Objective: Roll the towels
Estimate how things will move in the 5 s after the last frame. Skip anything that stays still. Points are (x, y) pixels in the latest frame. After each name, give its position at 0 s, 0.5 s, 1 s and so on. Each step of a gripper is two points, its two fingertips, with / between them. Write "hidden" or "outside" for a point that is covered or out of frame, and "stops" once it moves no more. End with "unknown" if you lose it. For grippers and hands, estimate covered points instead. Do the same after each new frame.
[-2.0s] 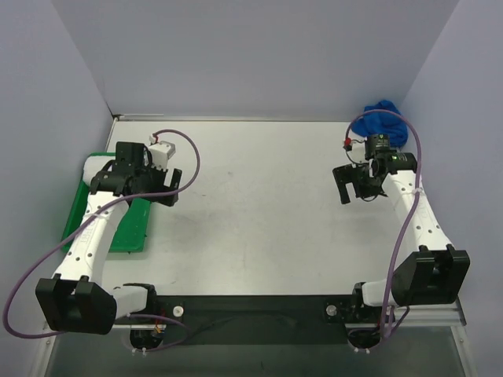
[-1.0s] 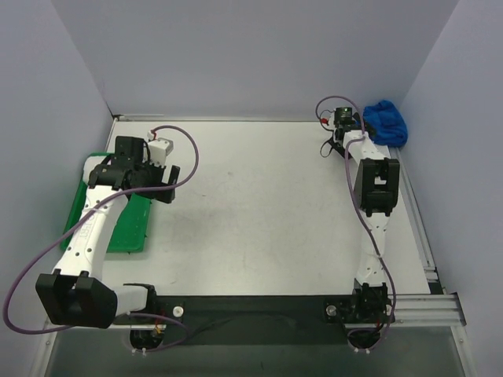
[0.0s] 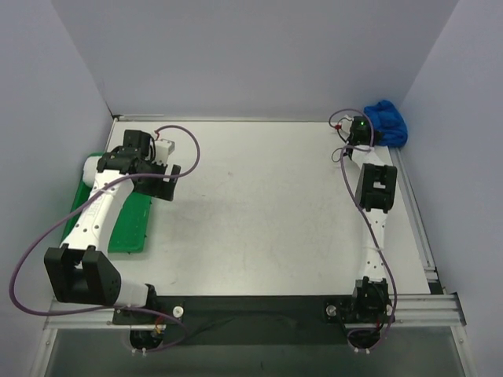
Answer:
blue towel: (382, 124) (374, 139) (274, 190) (252, 196) (252, 196) (254, 196) (272, 199) (285, 192) (291, 179) (299, 173) (311, 167)
robot's left gripper: (146, 191)/(171, 198) (154, 182)/(178, 189) (152, 181)/(174, 184) (174, 191)/(189, 196) (204, 221)/(217, 228) (223, 224)/(223, 224) (214, 203)/(214, 203) (214, 194)/(228, 205) (250, 200)/(262, 211) (275, 202)/(277, 204) (265, 202)/(279, 210)
robot's right gripper: (380, 136)/(381, 134) (359, 137)/(360, 135) (266, 195)/(274, 182) (288, 198)/(298, 193) (286, 217)/(296, 214) (296, 212)/(298, 212) (307, 208)/(309, 208) (295, 155)/(297, 155) (295, 127)/(297, 126) (307, 118)/(309, 118) (324, 110)/(326, 111)

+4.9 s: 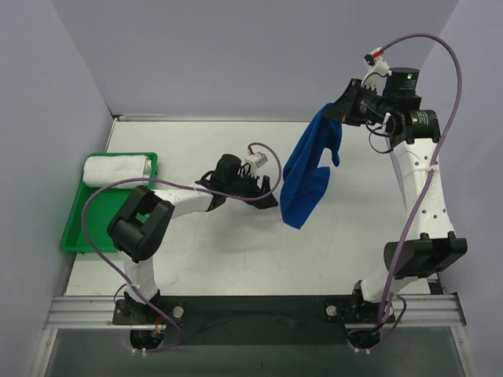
blue towel: (309, 167) (316, 167) (318, 164) (309, 162) (294, 178) (278, 217) (270, 218) (267, 214) (267, 213) (266, 213) (262, 212)
robot's left gripper: (266, 196)/(278, 203) (269, 208)/(282, 214) (287, 204)/(295, 207) (259, 190)/(259, 190) (213, 166)/(213, 166) (183, 192)/(183, 192) (198, 190)/(198, 190) (183, 168)/(195, 172) (180, 181)/(188, 185) (188, 189)/(189, 190) (179, 169)/(184, 172)
robot's right gripper: (323, 112)/(325, 112) (327, 108)/(329, 108) (331, 103)/(333, 104) (367, 108)/(369, 109) (374, 158)/(377, 158) (368, 205)/(371, 205) (345, 196)/(347, 196) (348, 177)/(360, 179) (335, 216)/(340, 217) (333, 229)/(339, 229) (335, 230)/(342, 230)

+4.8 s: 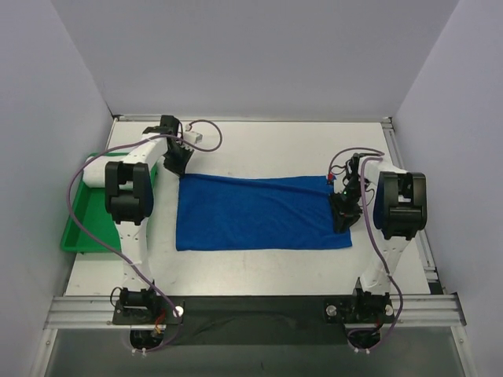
blue towel: (263, 213) (262, 211) (261, 210) (264, 206) (267, 204) (267, 203) (267, 203) (268, 207) (269, 214) stops
robot's left gripper: (183, 177)/(183, 177) (178, 168)/(190, 174) (187, 171)/(199, 175) (189, 185)/(200, 188) (189, 191)/(195, 194) (186, 230)/(188, 232) (188, 232)/(190, 233) (187, 241)/(188, 242) (181, 243)/(183, 245) (182, 228)/(189, 237) (180, 169)/(190, 175)
robot's right gripper: (336, 231)/(342, 231) (329, 201)/(335, 202) (326, 181)/(328, 182) (329, 174)/(332, 174) (332, 177)/(339, 177) (337, 224)/(340, 224) (346, 226)/(349, 226) (348, 230)/(351, 230) (353, 248)/(357, 248) (341, 220)/(356, 219) (348, 170)/(356, 171)

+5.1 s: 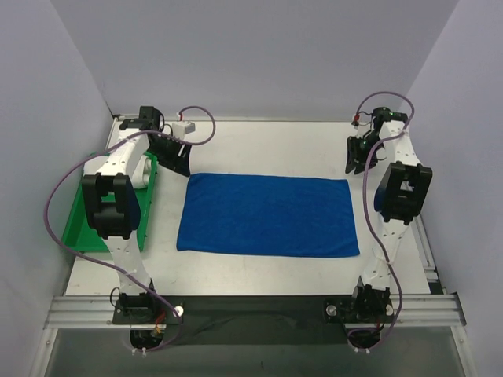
robot's left gripper: (180, 170)/(190, 175) (182, 170)/(193, 173) (184, 171)/(194, 174) (186, 172)/(193, 174) (188, 173)/(194, 177) (193, 176)/(193, 176) (188, 172)/(188, 172) (190, 172)/(190, 172) (184, 187)/(184, 187) (187, 205)/(187, 205) (189, 198)/(189, 198)
robot's right gripper: (346, 172)/(354, 173) (340, 181)/(347, 182) (341, 182)/(343, 182) (341, 182)/(343, 182) (342, 181)/(344, 182) (341, 183)/(343, 183) (343, 173)/(345, 174) (348, 167)/(350, 168) (351, 193)/(353, 193) (347, 207)/(349, 207) (350, 194)/(352, 194)

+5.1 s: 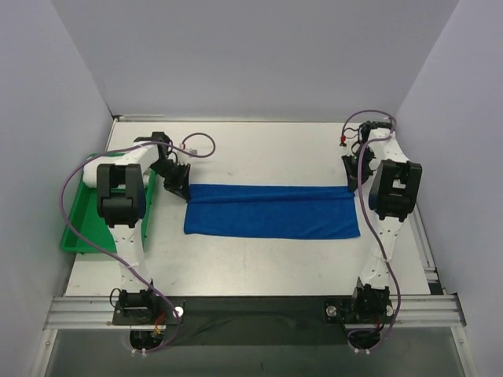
blue towel: (272, 211) (259, 207) (257, 203) (255, 203) (255, 204) (255, 205) stops
robot's left gripper: (189, 198)/(189, 198) (176, 193)/(176, 193) (171, 185)/(171, 185) (166, 180)/(166, 180) (167, 203)/(167, 203) (169, 206)/(169, 206) (167, 198)/(167, 198) (168, 213)/(168, 213) stops
robot's right gripper: (349, 191)/(351, 191) (338, 190)/(340, 189) (337, 182)/(339, 182) (339, 182)/(341, 182) (337, 204)/(338, 204) (337, 202)/(338, 202) (339, 193)/(341, 193) (339, 204)/(341, 204) (338, 208)/(340, 208) (339, 205)/(341, 205) (338, 210)/(340, 210)

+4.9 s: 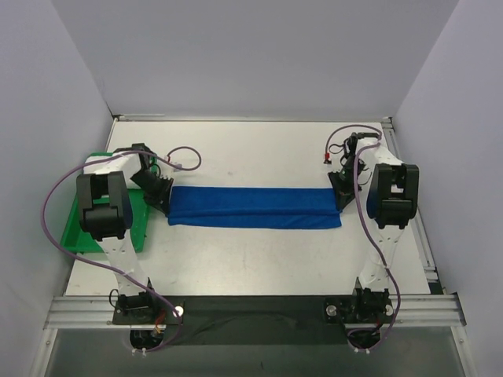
blue towel: (254, 208) (254, 208) (254, 209) (255, 210) (255, 211) (255, 212) (258, 214) (263, 209) (266, 206) stops
robot's left gripper: (168, 213)/(168, 213) (167, 202)/(173, 204) (188, 201)/(192, 203) (192, 215)/(196, 217) (198, 218)/(201, 220) (217, 214)/(219, 216) (187, 219)/(190, 221) (179, 221)/(182, 221) (183, 203)/(187, 203) (187, 202)/(192, 201) (185, 202)/(195, 201)
robot's right gripper: (339, 209)/(340, 209) (337, 202)/(344, 201) (315, 201)/(318, 200) (316, 217)/(319, 217) (316, 230)/(319, 229) (315, 234)/(318, 233) (322, 237)/(327, 236) (328, 220)/(335, 218) (331, 190)/(338, 189) (336, 200)/(343, 201) (342, 198)/(352, 200)

